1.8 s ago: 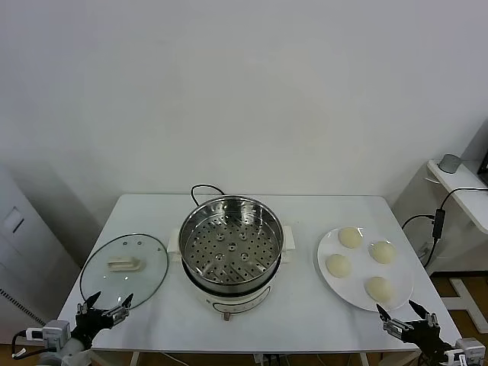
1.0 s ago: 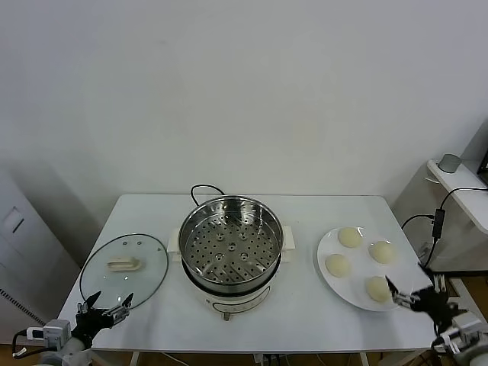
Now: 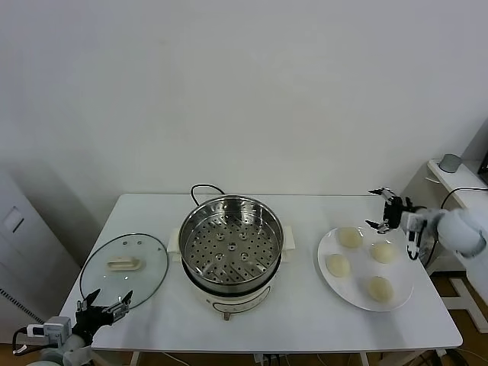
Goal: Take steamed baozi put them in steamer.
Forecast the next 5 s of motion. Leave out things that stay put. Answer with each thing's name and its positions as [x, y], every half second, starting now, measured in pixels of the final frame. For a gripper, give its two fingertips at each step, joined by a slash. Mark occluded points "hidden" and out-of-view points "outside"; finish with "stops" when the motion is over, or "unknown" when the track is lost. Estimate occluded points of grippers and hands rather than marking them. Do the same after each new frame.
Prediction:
white baozi: [350, 237] [350, 237] [350, 237] [349, 236] [347, 234] [343, 225] [316, 192] [270, 184] [236, 201] [233, 215] [233, 223]
robot's right gripper: [369, 196]/[367, 223] [366, 210]/[371, 236] [356, 219]/[364, 244] [352, 226]/[358, 248] [349, 230]/[352, 243] [344, 212]/[349, 225] [306, 176]/[315, 189] [250, 183]/[265, 191] [227, 203]/[243, 206] [226, 218]/[243, 219] [227, 223]/[243, 225]

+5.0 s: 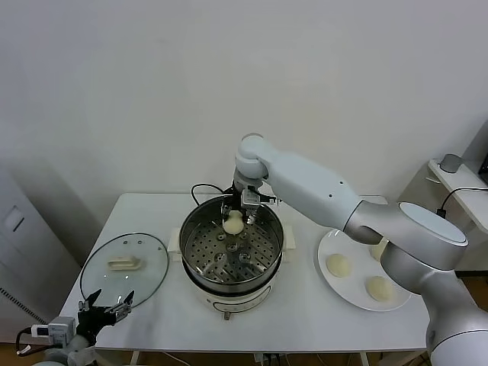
white baozi: [338, 265] [338, 265] [338, 265] [338, 265] [338, 265] [338, 265] [338, 265] [339, 259] [330, 234] [291, 210] [232, 210]
robot's right gripper: [227, 223]/[243, 225] [230, 208]/[259, 213] [285, 195]/[314, 208] [329, 218]/[350, 241] [336, 238]/[352, 262] [335, 250]/[348, 275] [334, 258]/[343, 276] [337, 258]/[344, 273] [327, 222]/[334, 237] [279, 198]/[284, 214] [230, 210]/[231, 227]

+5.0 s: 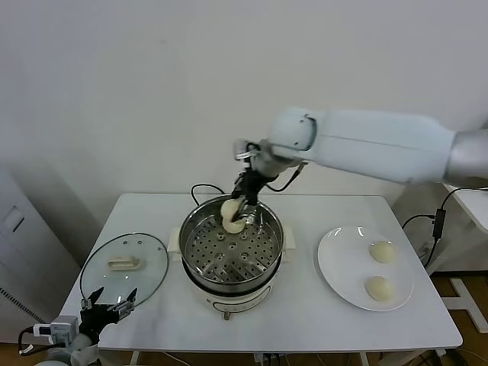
white baozi: [232, 210] [212, 233] [206, 241] stops
white baozi: [379, 288] [379, 288] [379, 288] [379, 288] [379, 288] [379, 288] [379, 288] [379, 288] [379, 288] [378, 286] [373, 275]
robot's right gripper: [230, 210]/[231, 227] [213, 232]/[213, 248] [211, 236]/[210, 253] [224, 216]/[223, 244] [297, 207]/[303, 234] [355, 229]/[367, 257] [373, 248]/[388, 275] [375, 264]/[391, 291] [376, 273]/[390, 298] [376, 282]/[386, 299] [374, 278]/[382, 293]

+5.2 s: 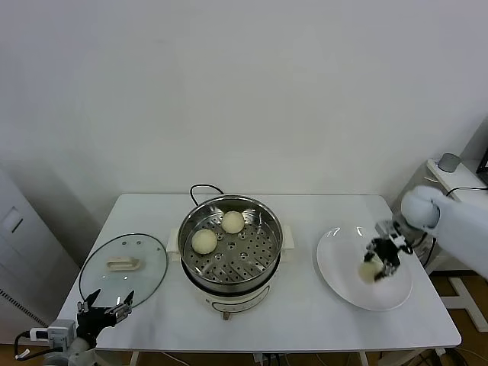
white baozi: [371, 271] [311, 222] [258, 217] [231, 246] [230, 265] [232, 270] stops
robot's right gripper: [364, 258]/[372, 273] [303, 202]/[314, 216] [241, 214]/[257, 223] [220, 252]/[239, 253] [222, 270]/[241, 269] [217, 259]/[249, 260] [255, 205]/[282, 220] [321, 198]/[343, 219] [356, 212]/[374, 235] [367, 226]/[384, 249] [378, 234]/[393, 257]

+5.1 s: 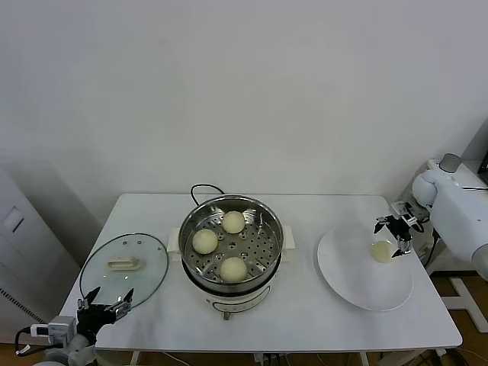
white baozi: [383, 252] [382, 252] [382, 252] [382, 248] [367, 234] [330, 211] [298, 208] [269, 220] [259, 234] [258, 239] [258, 243]
robot's right gripper: [379, 235]/[394, 259] [382, 241]/[395, 262] [381, 246]/[389, 260] [380, 247]/[385, 258] [379, 224]/[384, 235] [338, 197]/[342, 210] [290, 201]/[291, 214] [272, 215]/[272, 228] [264, 228]/[264, 241] [263, 232]/[263, 254] [261, 209]/[257, 236]

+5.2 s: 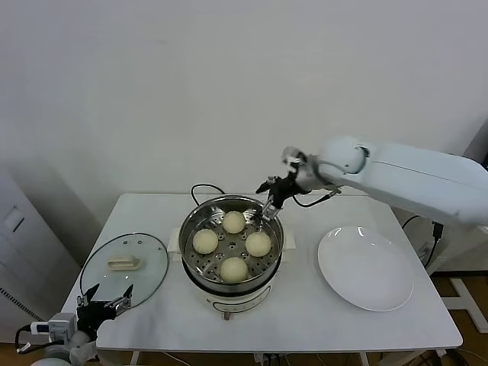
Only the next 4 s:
robot's left gripper: [99, 288]/[131, 288] [100, 280]/[131, 280] [94, 275]/[127, 278] [85, 270]/[115, 284] [95, 266]/[114, 285] [111, 258]/[121, 277] [113, 252]/[118, 269] [109, 248]/[114, 265] [115, 245]/[120, 262]
robot's right gripper: [261, 194]/[254, 219] [292, 147]/[273, 165] [340, 154]/[315, 161] [387, 199]/[359, 202] [396, 231]/[367, 233] [398, 241]/[369, 243] stops

